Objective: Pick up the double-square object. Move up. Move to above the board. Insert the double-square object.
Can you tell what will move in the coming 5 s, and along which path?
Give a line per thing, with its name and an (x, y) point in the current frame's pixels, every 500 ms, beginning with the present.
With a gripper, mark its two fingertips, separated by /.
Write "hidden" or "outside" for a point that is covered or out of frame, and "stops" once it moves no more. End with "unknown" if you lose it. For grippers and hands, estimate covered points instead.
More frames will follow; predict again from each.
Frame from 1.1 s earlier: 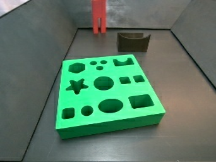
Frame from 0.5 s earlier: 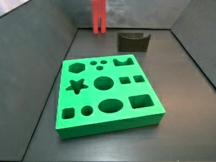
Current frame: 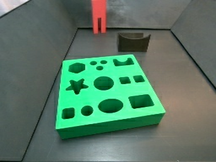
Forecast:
red double-square peg: (99, 16) (99, 16) (98, 16) (98, 15) (97, 13) (98, 5) (101, 1) (101, 0) (100, 0) stops
gripper: outside (107, 1)/(90, 2) (102, 7)/(94, 8) (101, 6)/(94, 7) (101, 6)/(93, 6) outside outside outside outside outside outside

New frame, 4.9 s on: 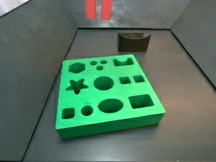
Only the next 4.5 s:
red double-square peg: (99, 0) (99, 0) (100, 1) (109, 8) (125, 18) (140, 31) (148, 43) (147, 50) (138, 53) (135, 52)
gripper: outside outside outside outside outside (152, 10)/(134, 12) (158, 32)/(142, 35) (156, 29)/(139, 32) (148, 37)/(131, 40) (143, 40)/(127, 43)

